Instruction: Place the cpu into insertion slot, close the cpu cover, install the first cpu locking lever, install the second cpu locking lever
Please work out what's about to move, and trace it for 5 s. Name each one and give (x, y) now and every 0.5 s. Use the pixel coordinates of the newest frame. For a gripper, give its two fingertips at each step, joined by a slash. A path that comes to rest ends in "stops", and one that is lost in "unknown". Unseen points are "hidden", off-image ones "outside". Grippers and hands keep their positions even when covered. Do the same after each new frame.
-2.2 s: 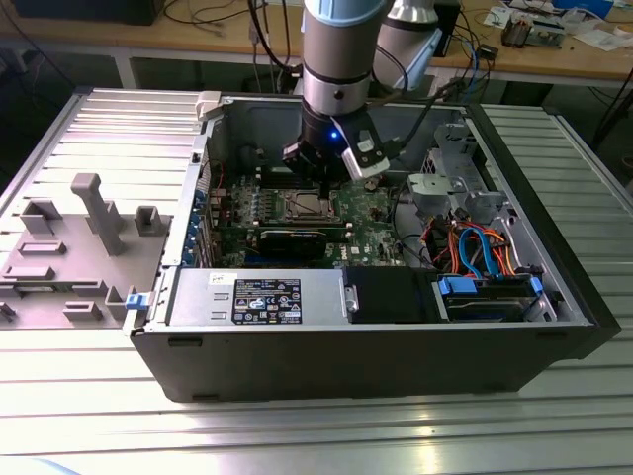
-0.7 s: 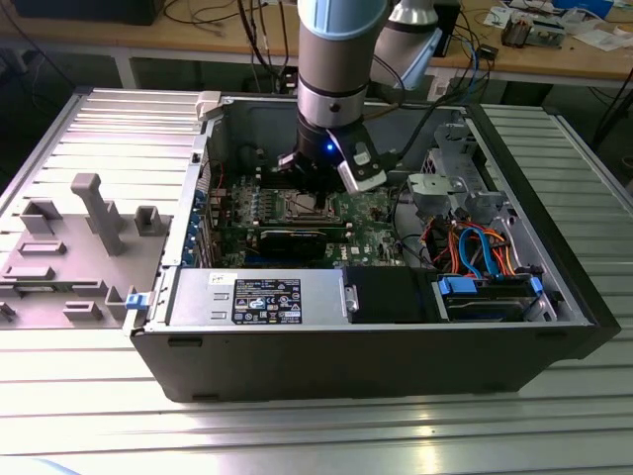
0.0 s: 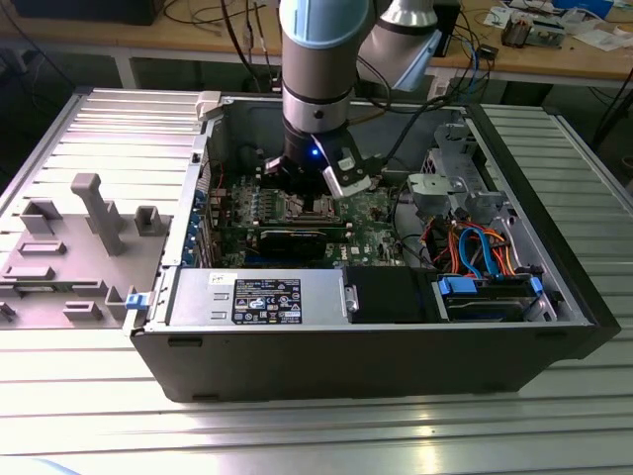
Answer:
gripper: (308, 208)/(307, 208) (301, 209)/(300, 209) (298, 211)/(298, 211) (297, 214)/(297, 214) (296, 216)/(295, 216) (292, 218)/(292, 218) (292, 219)/(291, 219) (291, 220)/(291, 220) (288, 221)/(288, 221) stops

